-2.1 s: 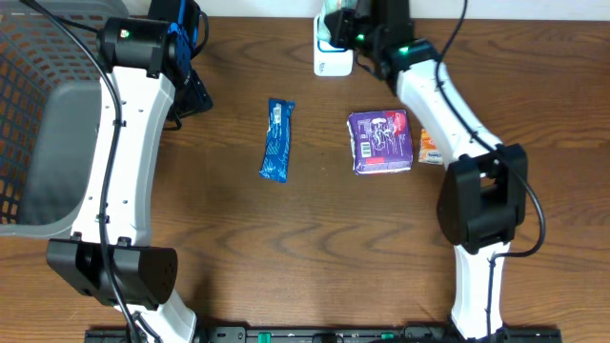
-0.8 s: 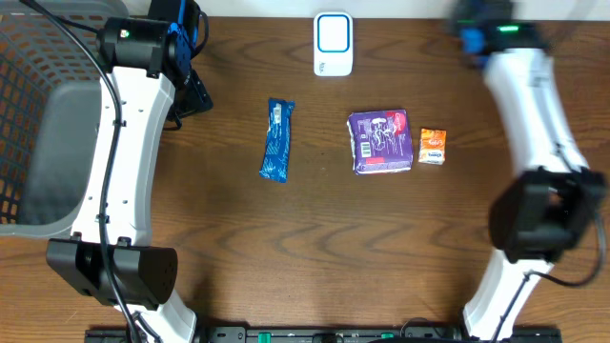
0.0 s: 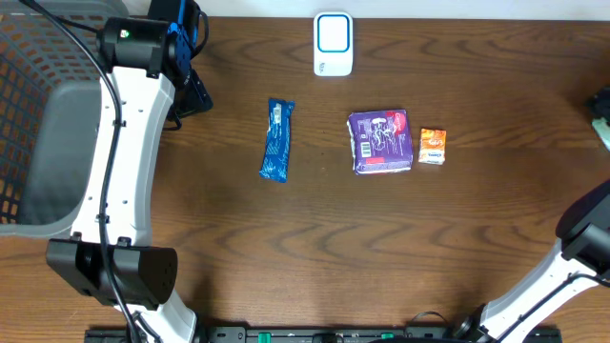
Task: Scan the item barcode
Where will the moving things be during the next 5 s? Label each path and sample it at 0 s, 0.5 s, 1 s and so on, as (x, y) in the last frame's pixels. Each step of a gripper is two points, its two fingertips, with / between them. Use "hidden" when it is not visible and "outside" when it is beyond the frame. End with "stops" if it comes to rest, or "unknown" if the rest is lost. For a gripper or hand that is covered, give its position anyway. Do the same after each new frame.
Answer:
small orange packet: (432, 147) (432, 147) (430, 147) (428, 148) (416, 136) (424, 117) (405, 111) (384, 84) hidden hidden hidden
purple and red package: (379, 141) (379, 141) (379, 141) (379, 141) (367, 139) stops
right gripper: (596, 114)/(602, 109) (496, 97)/(530, 118) (467, 118)/(491, 126) (438, 138)/(452, 135) (422, 132)/(430, 129) (430, 115)/(434, 111) (411, 108)/(416, 104) (384, 65)/(390, 60) (352, 6)/(358, 2) (322, 10)/(330, 5) (380, 23)/(387, 17)

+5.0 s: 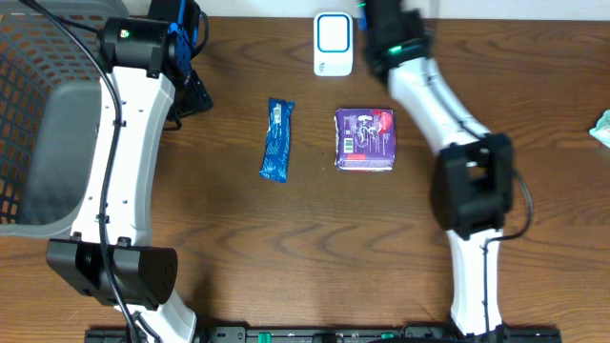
purple and red package: (364, 139) (364, 139) (364, 139) (364, 139) (364, 139) (363, 139) (362, 139) (362, 139) (392, 124) (415, 115) (391, 128)
right gripper: (370, 19)/(377, 13) (505, 72)/(514, 69) (543, 103)/(567, 119) (455, 94)/(490, 118) (377, 115)/(401, 128) (380, 109)/(394, 104) (384, 103)/(387, 80) (381, 124)/(384, 104) (392, 129)/(397, 119) (398, 120)/(407, 112) (365, 123)/(373, 106)

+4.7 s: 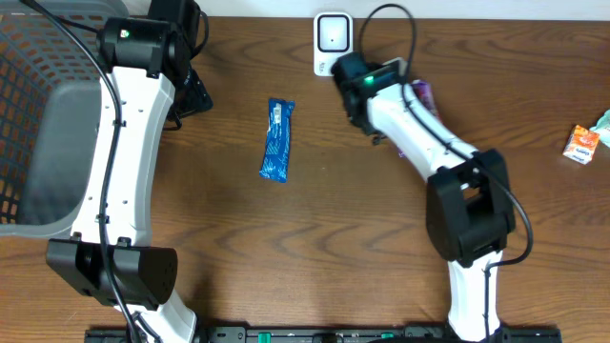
purple and red package: (414, 118) (371, 136) (371, 138) (371, 138) (371, 138) (371, 138) (357, 137) (335, 67) (344, 32) (413, 40) (483, 76)
right gripper: (395, 116)/(404, 103) (338, 129)/(345, 109) (337, 112)/(337, 86) (382, 91)/(386, 59) (374, 114)/(375, 89) (378, 131)/(386, 123) (368, 133)/(377, 129) (349, 67)/(358, 67) (357, 36)/(364, 41) (429, 47)/(435, 47) (473, 68)/(487, 73)

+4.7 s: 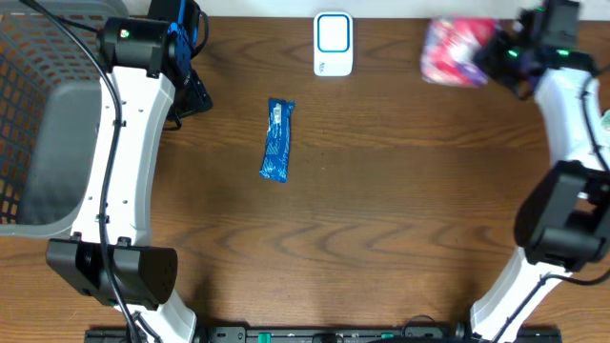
purple and red package: (458, 51) (500, 92) (542, 133) (552, 138) stops
left gripper: (209, 105)/(195, 84) (209, 105)/(195, 84) (209, 105)/(195, 84) (209, 105)/(195, 84) (209, 105)/(195, 84) (209, 103)/(195, 83) (225, 100)/(198, 92) (275, 117)/(232, 120) (295, 127)/(250, 130) (297, 127)/(253, 129) (303, 128)/(259, 128)
right gripper: (475, 59)/(481, 56) (471, 74)/(491, 84) (468, 89)/(500, 111) (363, 108)/(384, 116) (372, 115)/(383, 100) (399, 116)/(404, 87) stops

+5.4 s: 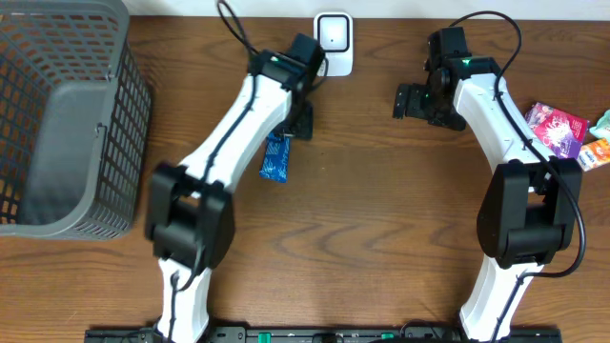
long blue snack pack: (277, 140) (277, 140) (277, 140) (277, 140) (277, 140) (289, 143) (308, 147) (333, 128) (327, 137) (321, 147) (324, 147)
left gripper: (308, 129)/(264, 127) (314, 138)/(271, 132) (315, 138)/(273, 131) (310, 139)/(271, 131) (307, 140)/(269, 131) (309, 136)/(280, 131) (316, 131)/(299, 131) (340, 121)/(334, 116) (325, 129)/(319, 122) (309, 136)/(305, 128) (321, 147)/(308, 142)

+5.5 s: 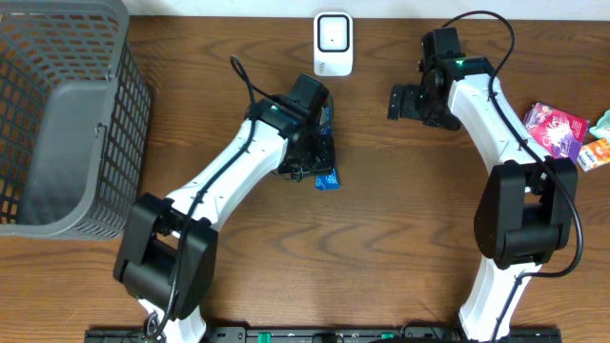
long blue snack pack: (326, 147) (329, 148) (333, 149) (336, 150) (336, 150) (339, 149) (344, 147) (315, 147) (261, 139) (241, 136) (261, 152)
left gripper: (333, 157)/(312, 157) (335, 163)/(317, 162) (331, 154)/(317, 151) (325, 140)/(315, 137) (334, 147)/(325, 131) (348, 152)/(333, 131) (346, 157)/(335, 136) (317, 155)/(306, 145) (270, 143)/(262, 139) (250, 145)/(254, 132) (266, 166)/(275, 152)

